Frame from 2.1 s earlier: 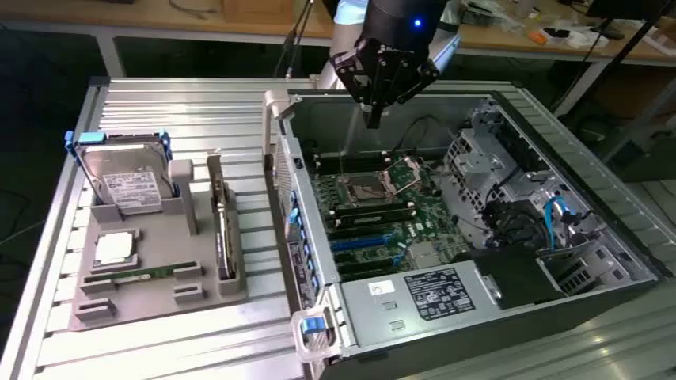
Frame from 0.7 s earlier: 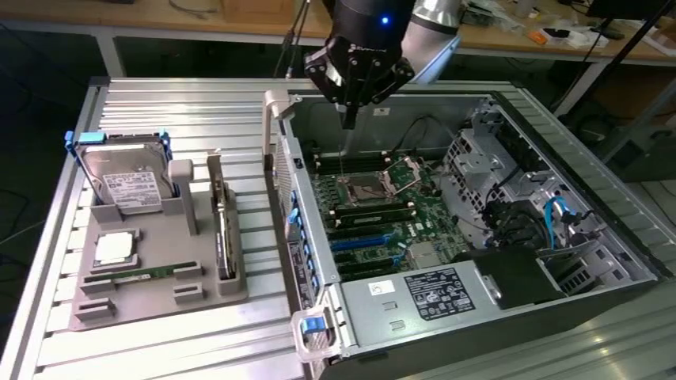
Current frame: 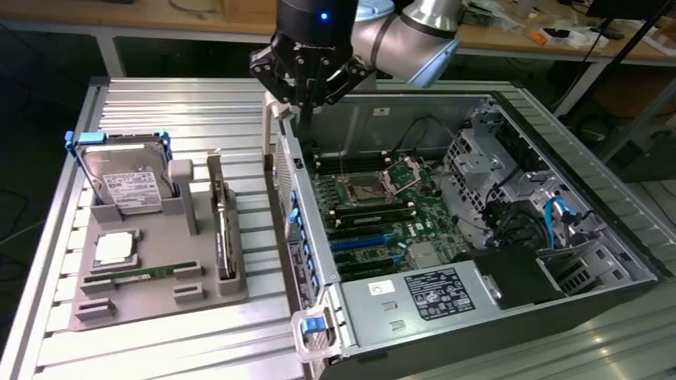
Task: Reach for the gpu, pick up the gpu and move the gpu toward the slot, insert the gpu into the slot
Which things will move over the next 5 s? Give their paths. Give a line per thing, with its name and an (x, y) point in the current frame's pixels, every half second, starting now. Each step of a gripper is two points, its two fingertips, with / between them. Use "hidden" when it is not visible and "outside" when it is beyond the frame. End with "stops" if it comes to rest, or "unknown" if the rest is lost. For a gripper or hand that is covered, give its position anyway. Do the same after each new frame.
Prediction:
gripper: (308, 123)/(308, 123) (289, 124)/(288, 124) (262, 126)/(262, 126) (236, 127)/(236, 127) (212, 128)/(212, 128) (208, 128)/(208, 128) (208, 128)/(208, 128) (208, 128)/(208, 128) (208, 128)/(208, 128) (215, 128)/(201, 129) (224, 128)/(190, 128)

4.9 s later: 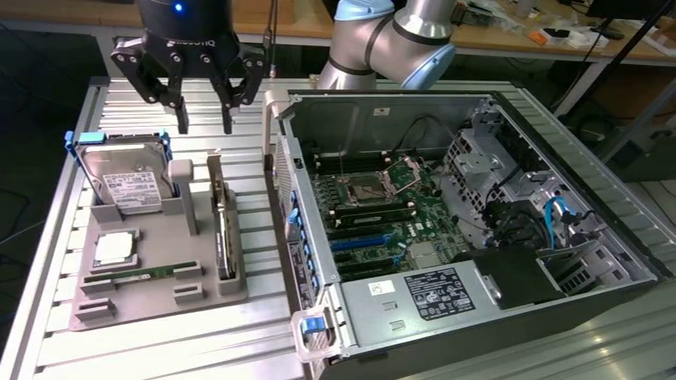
gripper: (224, 127)/(190, 128) (227, 130)/(187, 131) (227, 132)/(187, 135) (228, 142)/(187, 145) (229, 154)/(188, 158) (230, 166)/(190, 170) (231, 175)/(191, 178) (232, 182)/(192, 186) (232, 188)/(194, 192) (233, 195)/(195, 199) (234, 201)/(196, 205)

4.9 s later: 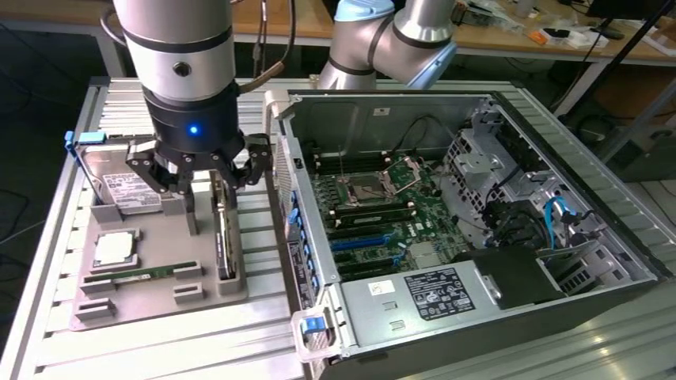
gripper: (234, 200)/(196, 204) (234, 206)/(197, 210) (235, 213)/(199, 218) (237, 219)/(202, 223) (241, 222)/(206, 227) (242, 227)/(207, 232) stops

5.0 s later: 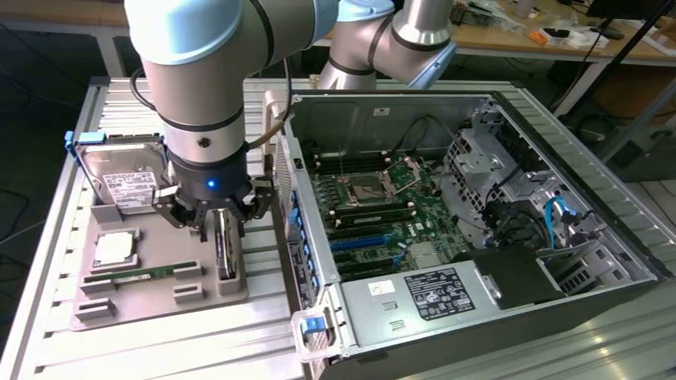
graphics card: (222, 224) (222, 224) (222, 224) (222, 223) (222, 218) (221, 212) (220, 205) (219, 198) (218, 192) (217, 186) (217, 181)
gripper: (242, 229)/(209, 233) (236, 230)/(216, 233) (232, 231)/(220, 233) (232, 231)/(220, 233) (232, 227)/(219, 228) (231, 216)/(217, 218) (230, 207)/(216, 209) (229, 199)/(215, 201) (228, 194)/(214, 196) (228, 189)/(213, 190) (227, 181)/(212, 183)

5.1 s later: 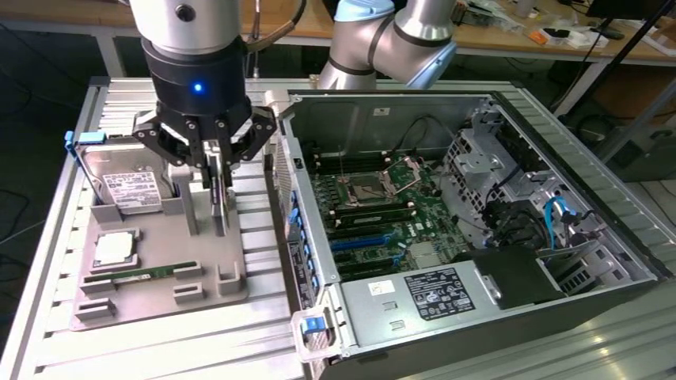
graphics card: (217, 179) (216, 172) (215, 162) (215, 151) (217, 146) (218, 142) (220, 138) (227, 131) (244, 122) (263, 118) (283, 117)
gripper: (227, 179)/(212, 181) (226, 171)/(211, 173) (225, 158)/(209, 160) (224, 146)/(208, 148) (224, 144)/(208, 145) (223, 137)/(206, 138) (222, 132)/(205, 134) (239, 130)/(222, 132) (254, 120)/(237, 121) (266, 113)/(249, 114) (289, 112)/(272, 112)

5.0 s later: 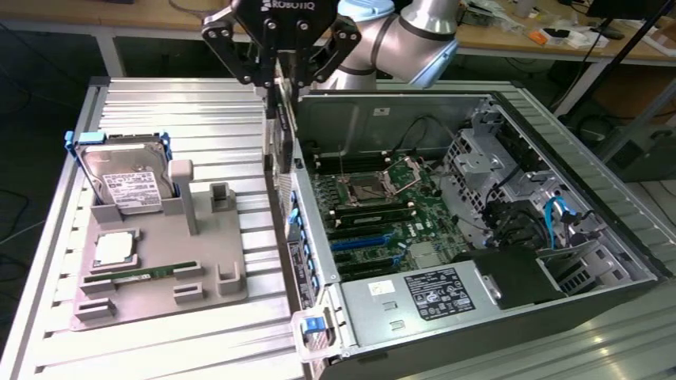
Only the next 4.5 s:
graphics card: (283, 117) (306, 119) (330, 119) (353, 119) (369, 119) (386, 118) (401, 117) (409, 117) (418, 117) (428, 117)
gripper: (289, 112)/(272, 112) (311, 110)/(295, 111) (332, 109)/(317, 110) (352, 108)/(337, 109) (373, 107)/(359, 108) (394, 106)/(380, 107) (408, 106)/(395, 106) (417, 105)/(403, 106) (427, 105)/(414, 105) (438, 104)/(425, 105)

